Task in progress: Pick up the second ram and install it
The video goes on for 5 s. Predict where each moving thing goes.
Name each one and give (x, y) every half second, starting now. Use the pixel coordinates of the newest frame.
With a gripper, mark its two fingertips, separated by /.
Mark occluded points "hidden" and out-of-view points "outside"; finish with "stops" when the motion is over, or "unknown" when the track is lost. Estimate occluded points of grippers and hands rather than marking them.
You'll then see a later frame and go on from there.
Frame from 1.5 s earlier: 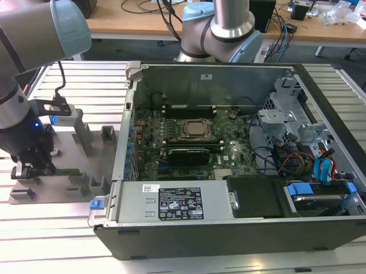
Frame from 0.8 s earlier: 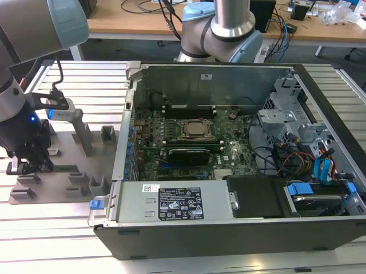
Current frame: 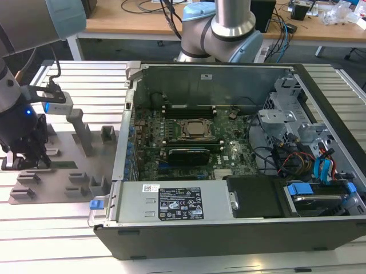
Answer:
green RAM stick: (45, 165) (42, 161) (39, 157) (35, 154) (32, 149) (28, 145) (25, 140) (21, 135) (18, 131) (14, 126) (11, 122)
robot gripper: (44, 167)/(45, 164) (41, 163)/(42, 160) (38, 160)/(39, 157) (35, 156)/(37, 153) (31, 152)/(33, 149) (27, 147)/(29, 144) (23, 142)/(26, 139) (20, 138)/(22, 135) (17, 133)/(19, 130) (13, 129)/(16, 126) (10, 124)/(12, 122)

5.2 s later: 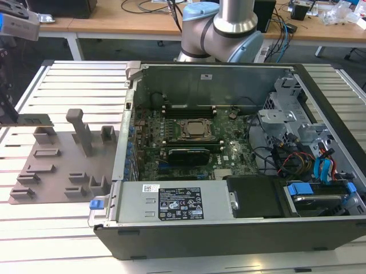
green RAM stick: (10, 120) (4, 113) (1, 107) (0, 101) (7, 98) (16, 97) (24, 95) (33, 94) (46, 94) (60, 94) (74, 95)
robot gripper: (9, 123)/(11, 120) (4, 116)/(6, 113) (1, 112)/(3, 109) outside outside outside outside (34, 96)/(35, 94) (48, 97)/(49, 94) (62, 97)/(63, 94) (75, 97)/(77, 95)

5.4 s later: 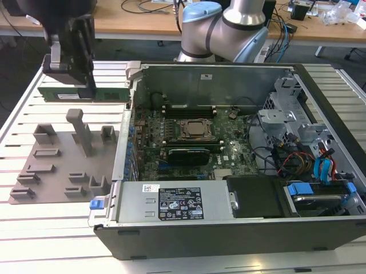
green RAM stick: (85, 95) (103, 95) (122, 95) (141, 96) (160, 96) (178, 96) (191, 96) (201, 96) (210, 100) (217, 104) (216, 109)
robot gripper: (86, 98)/(88, 95) (105, 98)/(106, 95) (124, 98)/(125, 95) (144, 98)/(144, 96) (164, 99)/(164, 96) (181, 99)/(181, 96) (195, 99)/(195, 96) (206, 99)/(205, 96) (214, 102)/(214, 100) (221, 107)/(220, 104) (219, 111)/(219, 109)

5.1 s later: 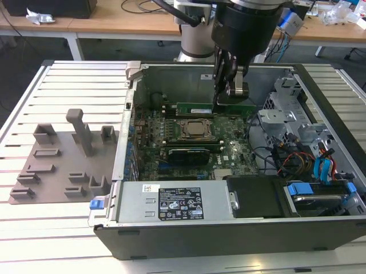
green RAM stick: (216, 110) (213, 106) (211, 104) (209, 102) (208, 103) (208, 103) (207, 103) (207, 105) (207, 107) (206, 109) (206, 111)
robot gripper: (219, 112)/(218, 110) (217, 108)/(216, 106) (214, 106)/(214, 103) (212, 104)/(212, 102) (211, 105)/(211, 102) (211, 105)/(210, 102) (210, 106)/(210, 103) (210, 107)/(210, 104) (210, 109)/(209, 106) (210, 111)/(209, 108) (210, 114)/(209, 111)

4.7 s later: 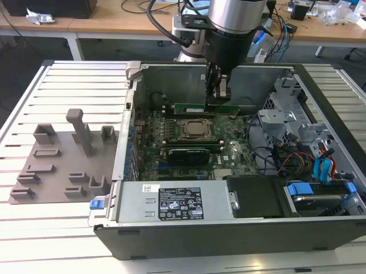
green RAM stick: (206, 110) (206, 112) (206, 115) (205, 118) (205, 121) (204, 124) (203, 126) (202, 129) (201, 131) (199, 133) (196, 135)
robot gripper: (210, 112)/(209, 109) (209, 115)/(209, 112) (209, 118)/(208, 115) (208, 120)/(208, 118) (207, 123)/(207, 120) (207, 126)/(206, 123) (206, 128)/(206, 125) (206, 131)/(205, 128) (204, 133)/(203, 130) (202, 135)/(201, 132) (199, 136)/(198, 134)

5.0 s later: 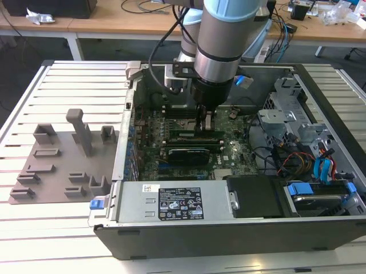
green RAM stick: (196, 135) (195, 137) (194, 138) (194, 139) stops

